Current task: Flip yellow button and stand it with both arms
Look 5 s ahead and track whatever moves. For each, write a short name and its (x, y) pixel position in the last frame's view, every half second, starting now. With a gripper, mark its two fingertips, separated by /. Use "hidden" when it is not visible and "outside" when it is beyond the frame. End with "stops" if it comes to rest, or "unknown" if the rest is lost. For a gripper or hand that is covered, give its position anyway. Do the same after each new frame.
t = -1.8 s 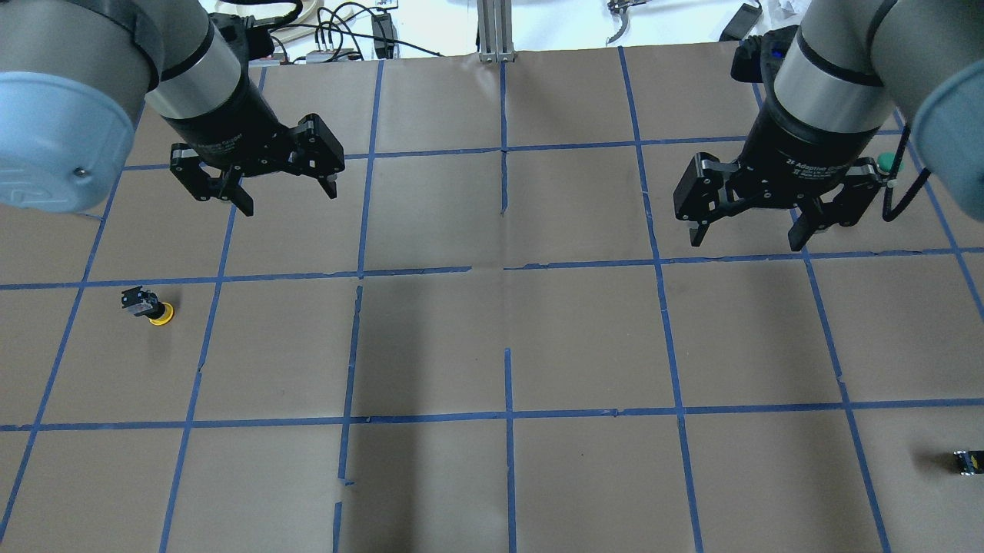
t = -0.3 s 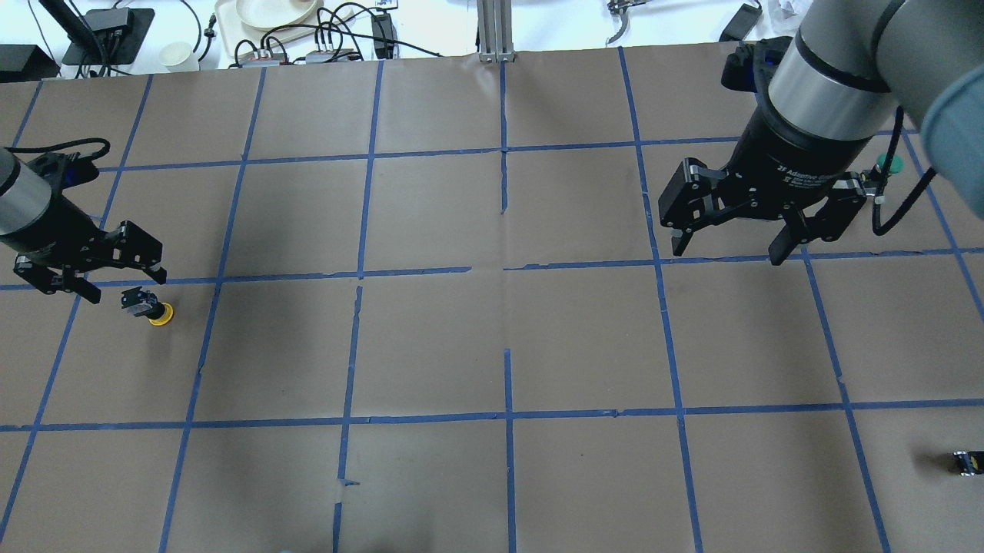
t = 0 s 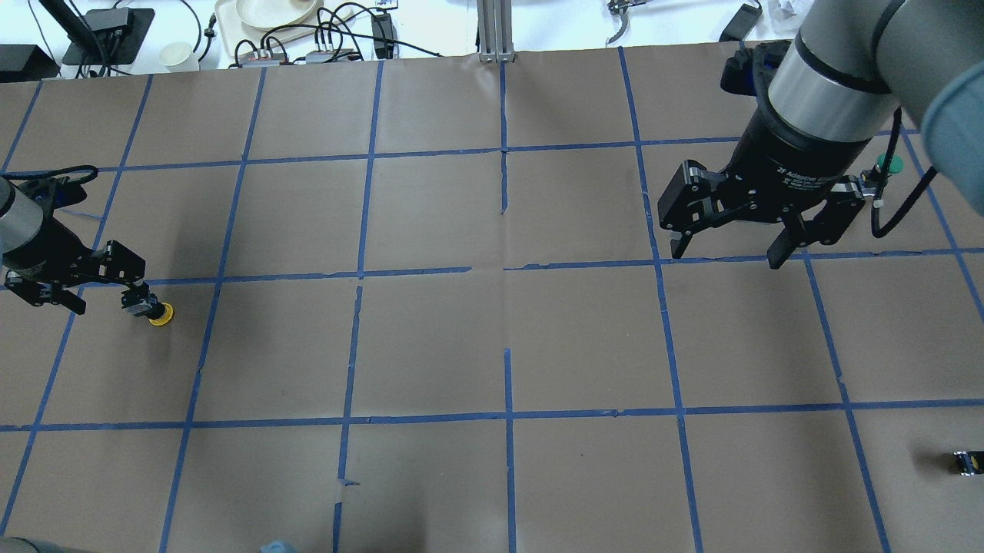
yellow push button: (148, 307) (148, 307) (148, 307) (155, 302) (212, 266) (347, 205) (420, 158) (461, 125) (482, 114) (495, 101) (496, 102)
robot's left gripper: (84, 307)/(143, 291) (94, 311)/(151, 294) (102, 309)/(153, 293) (125, 301)/(148, 293) (177, 264)/(198, 257) (319, 205)/(333, 197) (407, 163)/(417, 150) (432, 140)/(436, 123) (457, 131)/(459, 112) (470, 119)/(471, 96) (472, 120)/(472, 97)
robot's right gripper: (678, 253)/(767, 262) (681, 257)/(772, 279) (683, 255)/(773, 281) (676, 263)/(765, 292) (612, 201)/(681, 257) (579, 154)/(630, 225) (576, 115)/(609, 198) (566, 80)/(584, 163) (544, 66)/(555, 144) (508, 74)/(523, 152) (509, 67)/(523, 143)

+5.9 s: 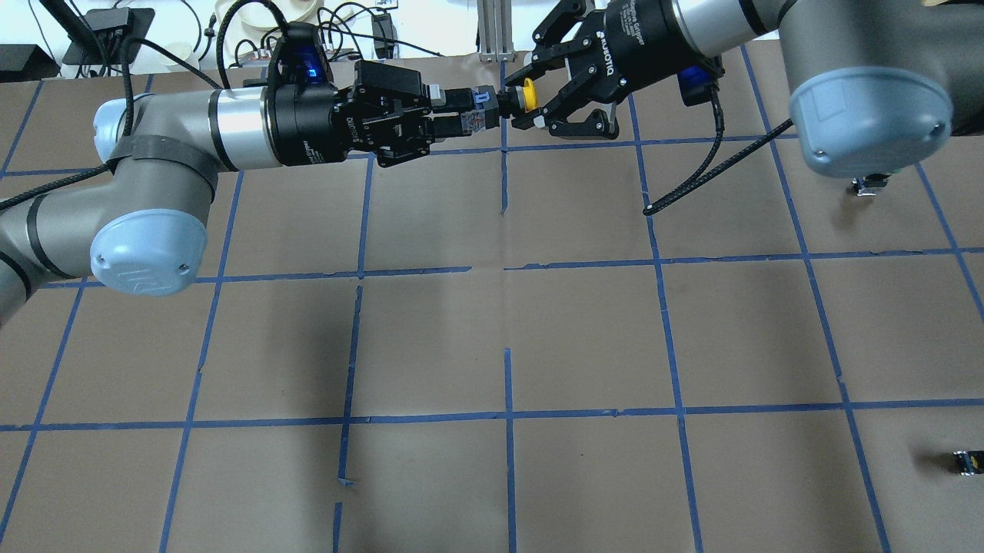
yellow push button: (498, 103) (529, 100) (560, 96) (618, 130) (710, 177) (812, 204) (900, 224) (923, 248) (926, 268) (924, 285) (922, 301)
robot's left gripper: (472, 124)/(473, 101) (463, 136)/(463, 86) (433, 120)/(451, 65) (367, 117)/(420, 79) (249, 178)/(325, 160) (214, 201)/(294, 190) (207, 242)/(288, 230) (208, 253)/(288, 241) stops
robot's right gripper: (509, 89)/(515, 125) (510, 86)/(517, 122) (557, 72)/(565, 108) (613, 101)/(633, 128) (688, 155)/(717, 160) (802, 192)/(824, 181) (889, 222)/(904, 201) (920, 250)/(931, 227) (907, 265)/(917, 245) (917, 286)/(927, 267) (922, 298)/(931, 280)

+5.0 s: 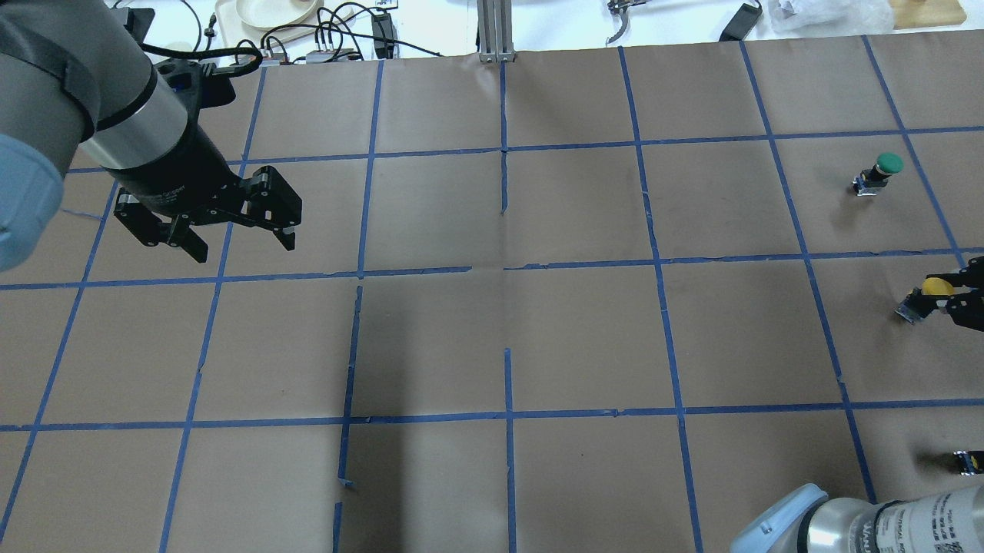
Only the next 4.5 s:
robot's right gripper: (922, 298)/(931, 280) (931, 302)/(947, 274) (975, 277)/outside (944, 237)/outside (885, 213)/(958, 227) (804, 200)/(879, 228) (725, 189)/(816, 205) (680, 213)/(772, 218) (708, 208)/(799, 214) (710, 209)/(801, 217)

